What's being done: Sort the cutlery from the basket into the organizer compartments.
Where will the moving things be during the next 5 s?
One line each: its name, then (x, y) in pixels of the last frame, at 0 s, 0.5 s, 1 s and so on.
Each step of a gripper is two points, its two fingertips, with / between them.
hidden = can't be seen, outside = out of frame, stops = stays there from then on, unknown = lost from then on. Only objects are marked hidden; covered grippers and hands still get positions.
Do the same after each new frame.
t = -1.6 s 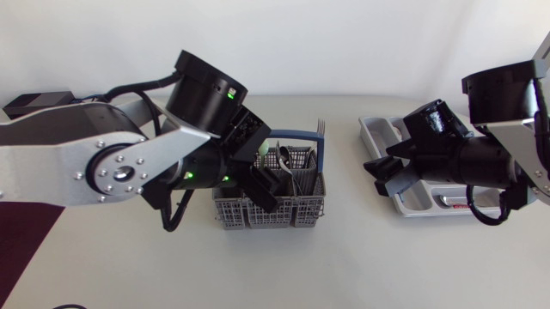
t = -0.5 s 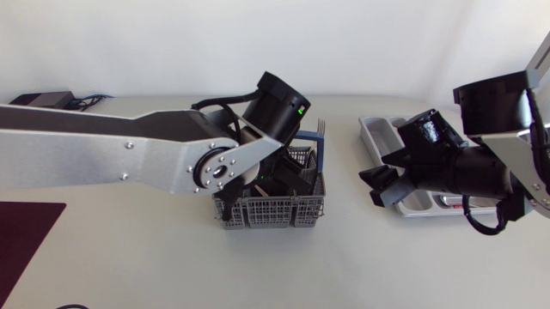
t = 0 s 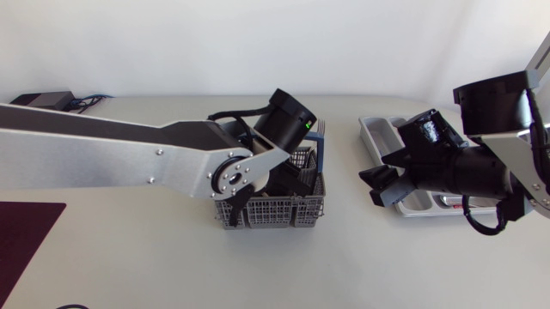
silver spoon: (290, 172) (290, 172) (289, 172) (287, 172) hidden hidden hidden hidden hidden (305, 149) (306, 149)
robot's left gripper: (261, 160)/(280, 172) (266, 157)/(284, 167) (273, 159)/(280, 163) (287, 158)/(287, 158) (288, 163)/(288, 163) (293, 167)/(293, 167) (289, 146)/(289, 146) (276, 109)/(276, 109) (287, 126)/(287, 126) stops
robot's right gripper: (358, 177)/(382, 162) (358, 181)/(382, 166) (358, 181)/(382, 166) (358, 182)/(382, 166) (358, 184)/(382, 169) (358, 185)/(382, 169) (357, 185)/(381, 170) (353, 185)/(376, 166) (321, 162)/(344, 140) (302, 156)/(325, 137) (299, 152)/(311, 142)

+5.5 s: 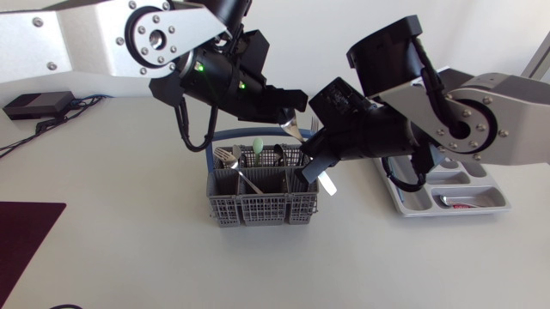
silver spoon: (307, 146) (322, 151) (364, 147) (415, 133) (415, 129) (412, 133) (411, 140) (412, 146) stops
robot's left gripper: (286, 127)/(286, 127) (284, 120)/(298, 121) (249, 65)/(270, 63) (209, 97)/(228, 101) (185, 125)/(204, 132) (176, 142)/(194, 151) (176, 152)/(194, 161) (172, 158)/(189, 167) (181, 172)/(196, 181) (191, 180)/(206, 188) (197, 179)/(219, 195)
robot's right gripper: (302, 151)/(303, 150) (302, 153)/(303, 152) (365, 148)/(366, 148) (416, 133)/(417, 133) (413, 133)/(414, 133) (411, 128)/(412, 128) (407, 142)/(409, 141) (406, 150)/(418, 148) (388, 131)/(405, 125) (375, 143)/(392, 135) (373, 151)/(390, 144)

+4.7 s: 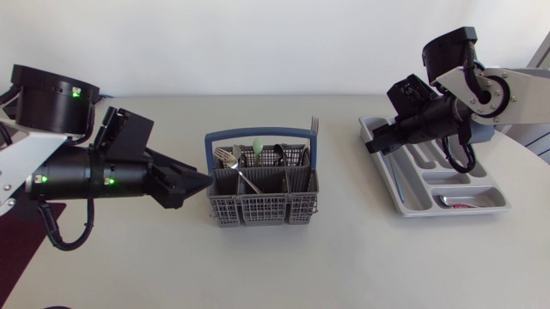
robot's left gripper: (197, 178)/(214, 189) (200, 171)/(223, 190) (200, 169)/(225, 191) (218, 178)/(239, 203) (231, 167)/(242, 180) (234, 177)/(245, 188) (225, 171)/(237, 172) (224, 185)/(240, 183) (224, 181)/(242, 178) (226, 176)/(244, 172) (233, 168)/(247, 165)
robot's right gripper: (373, 144)/(390, 136) (370, 153)/(387, 144) (367, 154)/(384, 145) (365, 159)/(381, 150) (360, 163)/(376, 154) (341, 171)/(357, 159) (339, 174)/(354, 161) (334, 177)/(350, 164) (333, 182)/(348, 169) (331, 183)/(346, 170) (330, 188)/(345, 175)

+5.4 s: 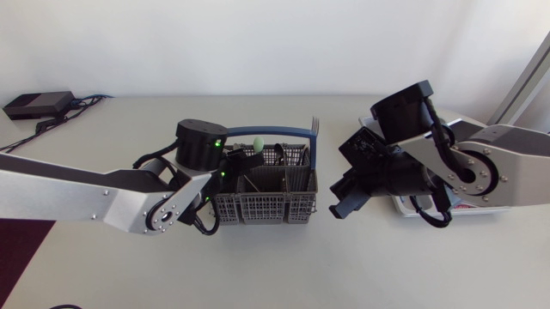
gray cutlery basket: (262, 180) (262, 181) (260, 183) (259, 187) (257, 193) (256, 197) stops
large silver fork: (241, 172) (244, 172) (248, 172) (251, 174) (255, 178) (256, 182) (256, 176) (252, 162) (242, 132) (248, 129) (269, 124)
slim silver fork: (308, 145) (309, 146) (310, 149) (311, 153) (312, 158) (313, 162) stops
robot's left gripper: (234, 164)/(243, 161) (243, 159)/(245, 159) (250, 159)/(251, 159) (252, 163)/(252, 163) (258, 169)/(259, 169) (260, 173)/(261, 173) (262, 168)/(262, 168) (258, 151)/(259, 151) (248, 116)/(249, 116) (254, 105)/(255, 105) (268, 108)/(269, 107)
robot's right gripper: (331, 192)/(345, 179) (331, 193)/(345, 179) (331, 192)/(345, 179) (331, 192)/(345, 179) (330, 191)/(345, 178) (332, 190)/(346, 177) (331, 192)/(345, 179) (332, 192)/(346, 178) (336, 185)/(352, 170) (337, 158)/(356, 140) (301, 140)/(322, 120)

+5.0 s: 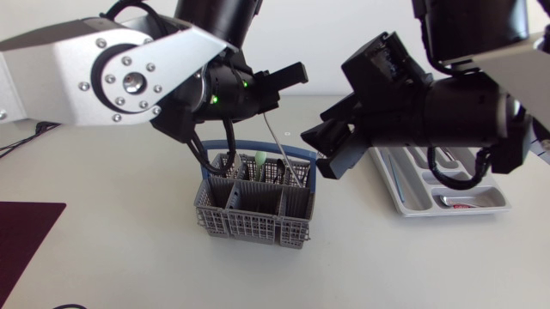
large silver fork: (269, 124) (282, 126) (278, 127) hidden hidden hidden (279, 130) (297, 125) (360, 122) (432, 120) (435, 134)
robot's left gripper: (268, 108)/(269, 107) (270, 103)/(271, 103) (264, 105)/(265, 105) (261, 103)/(262, 103) (261, 103)/(262, 103) (258, 107)/(276, 94) (252, 111)/(284, 88) (228, 103)/(264, 78) (203, 96)/(245, 78) (185, 107)/(229, 104) (185, 119)/(228, 120)
robot's right gripper: (301, 140)/(322, 120) (274, 140)/(294, 120) (273, 142)/(293, 120) (269, 138)/(286, 117) (272, 124)/(274, 121) (275, 121)/(275, 121) (283, 127)/(283, 127) (305, 129)/(305, 129) (365, 116)/(365, 116) (427, 126)/(427, 126) (431, 140)/(431, 140)

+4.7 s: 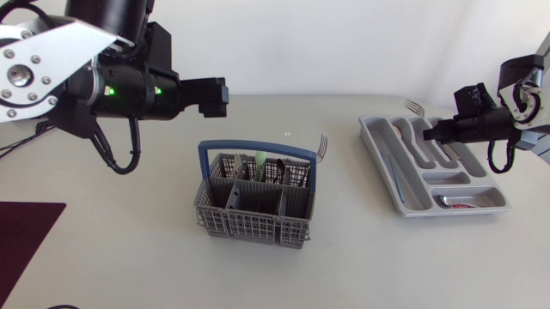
large silver fork: (432, 130) (435, 136) (437, 139) (438, 142) (437, 145) (440, 144) (440, 144) hidden hidden (440, 144) (440, 144)
robot's left gripper: (184, 113)/(228, 112) (186, 122)/(229, 123) (188, 123)/(232, 126) (186, 125)/(230, 129) (186, 124)/(230, 128) (178, 116)/(223, 119) (161, 130)/(206, 133) (153, 183)/(191, 192) (171, 221)/(196, 239) (201, 229)/(202, 230) (203, 218)/(203, 218)
robot's right gripper: (427, 136)/(427, 136) (431, 142)/(431, 142) (431, 144)/(431, 144) (429, 147)/(429, 147) (425, 153)/(426, 154) (429, 132)/(448, 136) (420, 155)/(442, 155) (361, 158)/(382, 145) (323, 155)/(344, 142) (312, 147)/(314, 146) (305, 158)/(305, 158)

